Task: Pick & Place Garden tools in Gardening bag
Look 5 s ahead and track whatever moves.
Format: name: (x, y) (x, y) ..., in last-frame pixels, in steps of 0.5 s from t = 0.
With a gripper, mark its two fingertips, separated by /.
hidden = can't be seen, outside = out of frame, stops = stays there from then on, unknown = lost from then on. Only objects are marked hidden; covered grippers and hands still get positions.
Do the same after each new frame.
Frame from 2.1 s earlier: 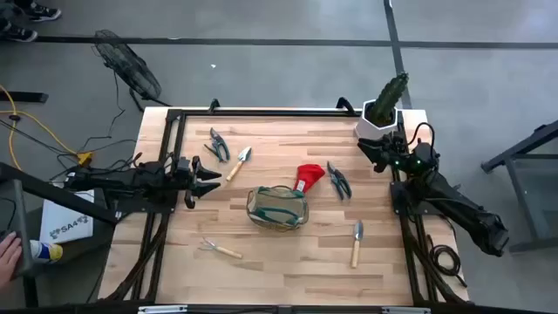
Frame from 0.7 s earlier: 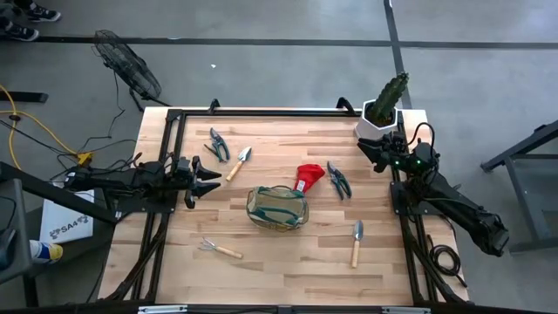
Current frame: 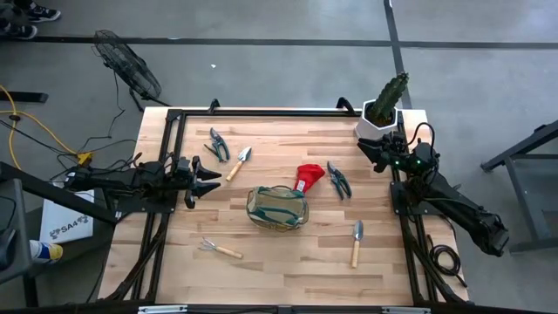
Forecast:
robot's right gripper: (357, 144)/(358, 140) (357, 144)/(358, 140) (357, 144)/(358, 140) (357, 144)/(358, 140) (357, 144)/(358, 140) (358, 142)/(357, 142) (356, 149)/(355, 148) (353, 158)/(353, 156) (352, 162)/(357, 161) (341, 172)/(347, 170) (333, 175)/(340, 173)

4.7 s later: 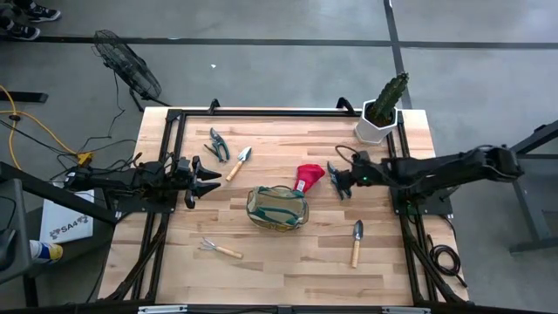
teal pruning shears: (339, 181) (339, 181) (339, 181) (339, 181) (340, 181) (340, 181) (340, 182) (340, 184) (335, 182) (332, 174) (339, 166)
robot's right gripper: (337, 177)/(344, 176) (334, 175)/(342, 172) (333, 180)/(341, 177) (333, 175)/(341, 172) (333, 176)/(341, 173) (335, 178)/(338, 176) (336, 179)/(336, 178) (335, 181)/(336, 181) (339, 173)/(339, 173) (352, 163)/(352, 163) (356, 148)/(356, 148)

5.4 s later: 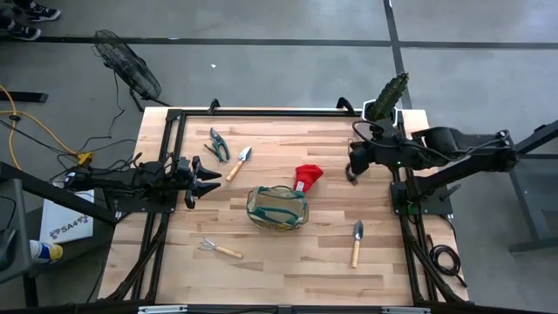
teal pruning shears: (351, 174) (325, 170) (334, 191) (324, 193) (311, 196) (300, 200) (296, 204) stops
robot's right gripper: (350, 145)/(350, 145) (339, 150)/(339, 150) (335, 172)/(335, 172) (327, 175)/(327, 175) (307, 185)/(307, 185) (304, 188)/(304, 188) (297, 191)/(297, 191) (297, 190)/(297, 190) (294, 197)/(294, 197) (297, 196)/(297, 196) (297, 191)/(297, 191)

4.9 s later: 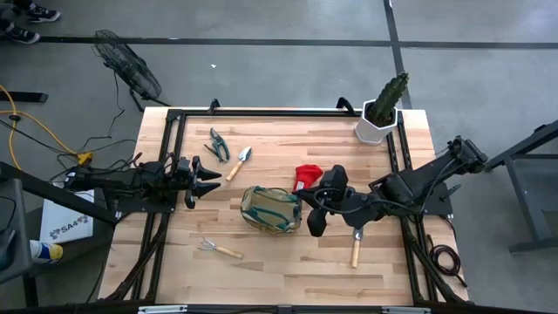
teal pruning shears: (296, 205) (296, 204) (293, 207) (289, 210) (286, 214) (287, 215) stops
robot's right gripper: (297, 192)/(297, 192) (297, 189)/(297, 189) (284, 193)/(284, 193) (282, 198)/(282, 198) (283, 200)/(283, 200) (288, 205)/(288, 205) (291, 207)/(291, 207) (302, 218)/(302, 218) (311, 226)/(311, 226) (301, 216)/(301, 216) (299, 215)/(299, 214)

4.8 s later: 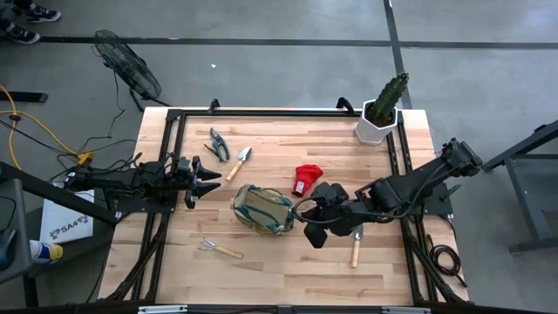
robot's right gripper: (302, 216)/(303, 216) (295, 216)/(299, 210) (291, 211)/(297, 203) (296, 223)/(303, 213) (304, 222)/(308, 211) (326, 211)/(331, 201) (305, 196)/(307, 193) (298, 200)/(298, 200) (291, 209)/(291, 209) (287, 215)/(287, 215) (285, 212)/(285, 212)

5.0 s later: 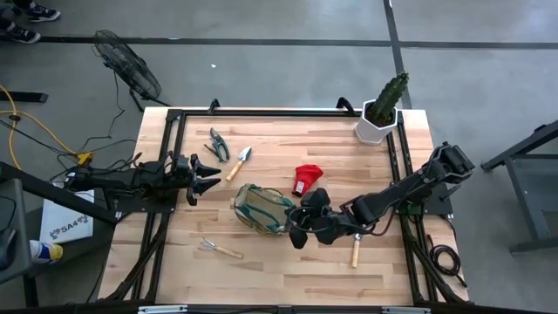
teal pruning shears: (288, 218) (289, 216) (290, 215) (289, 213) (287, 210) stops
robot's left gripper: (221, 172)/(221, 180) (221, 172)/(221, 180) (221, 173)/(221, 181) (221, 173)/(221, 181) (221, 173)/(221, 181) (221, 173)/(220, 181) (221, 173)/(221, 181) (221, 173)/(220, 182) (221, 174)/(220, 181) (216, 166)/(215, 175) (215, 159)/(215, 167)
robot's right gripper: (285, 212)/(285, 212) (283, 206)/(284, 206) (296, 226)/(296, 226) (290, 227)/(290, 227) (288, 221)/(288, 221) (291, 223)/(291, 223) (290, 213)/(290, 213) (292, 214)/(292, 214) (301, 217)/(301, 217) (321, 200)/(321, 200) (337, 184)/(337, 184)

